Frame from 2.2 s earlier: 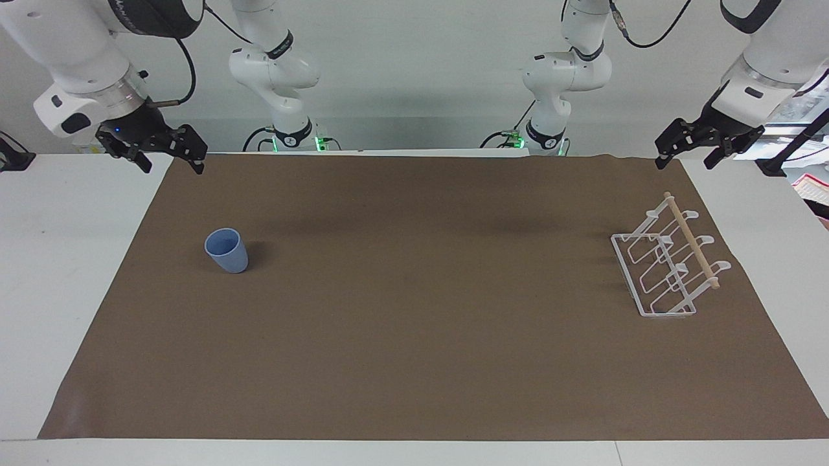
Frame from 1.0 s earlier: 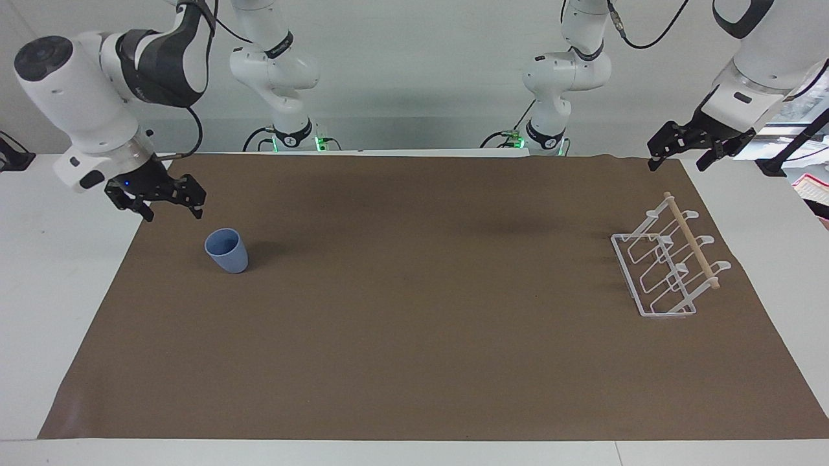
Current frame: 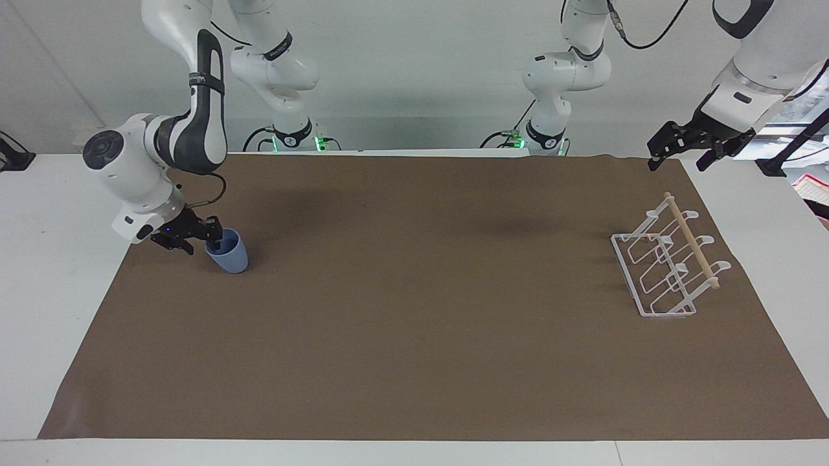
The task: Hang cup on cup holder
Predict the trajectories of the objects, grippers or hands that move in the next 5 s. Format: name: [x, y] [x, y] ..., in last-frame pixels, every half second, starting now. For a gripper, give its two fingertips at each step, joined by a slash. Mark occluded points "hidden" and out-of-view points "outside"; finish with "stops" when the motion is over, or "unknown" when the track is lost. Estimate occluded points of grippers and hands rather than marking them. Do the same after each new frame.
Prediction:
blue plastic cup: [227, 250] [229, 247] [273, 224] [386, 190] [471, 170] [502, 165] [499, 169] [493, 177] [488, 183] stops
robot's left gripper: [654, 166]/[699, 165] [654, 166]/[699, 165] [654, 166]/[699, 165] [649, 163]/[693, 163] [584, 161]/[624, 152] [569, 152]/[589, 130] [566, 130]/[571, 102] [555, 162]/[550, 133] [530, 189]/[526, 159] [521, 206]/[516, 176] [506, 215]/[502, 186]
robot's right gripper: [191, 252]/[219, 246] [210, 250]/[211, 250] [250, 230]/[251, 229] [359, 195]/[360, 194] [473, 174]/[474, 173] [481, 171]/[483, 170] [481, 171]/[483, 170] [473, 182]/[474, 182] stops

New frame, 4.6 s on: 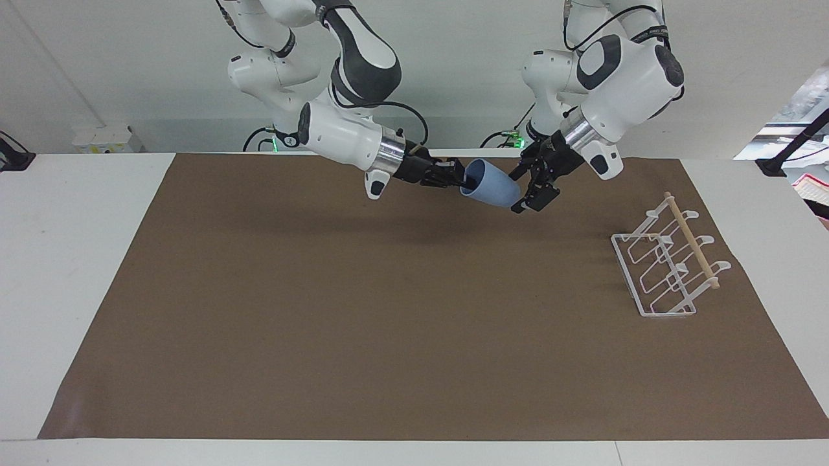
blue plastic cup: [490, 184] [488, 184] [488, 184] [520, 192] [582, 209] [645, 222] [680, 237] [684, 249] [672, 268] [667, 279] [666, 279]
robot's left gripper: [517, 209]/[513, 179] [503, 213]/[500, 188] [500, 211]/[498, 190] [530, 214]/[531, 193] [612, 224]/[615, 200] [682, 229]/[680, 201] [719, 245]/[709, 217] [719, 250]/[708, 223] [706, 271]/[698, 242] [701, 276]/[690, 237] [703, 235]/[712, 193]
robot's right gripper: [471, 185]/[473, 185] [471, 185]/[473, 185] [466, 188]/[475, 185] [388, 221]/[418, 210] [244, 236]/[286, 235] [188, 162]/[236, 164] [174, 163]/[221, 166] stops

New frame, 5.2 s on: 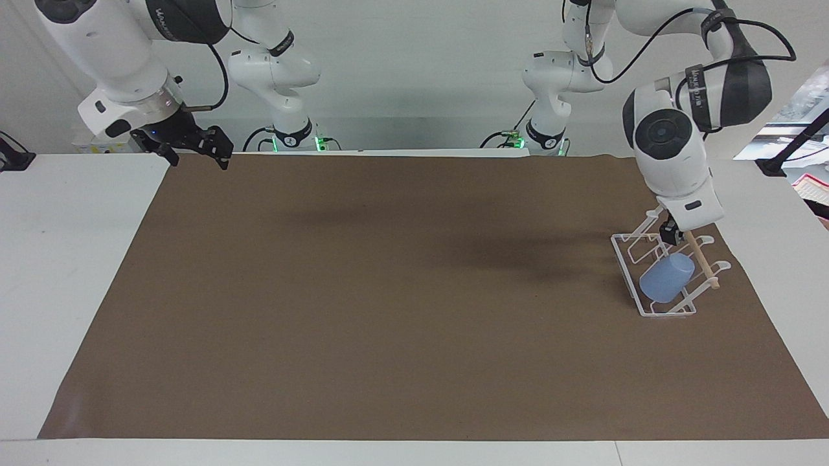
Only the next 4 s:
robot's left gripper: [683, 236]/[702, 198] [661, 205]/[696, 184] [647, 171]/[688, 167] [631, 170]/[673, 165] stops

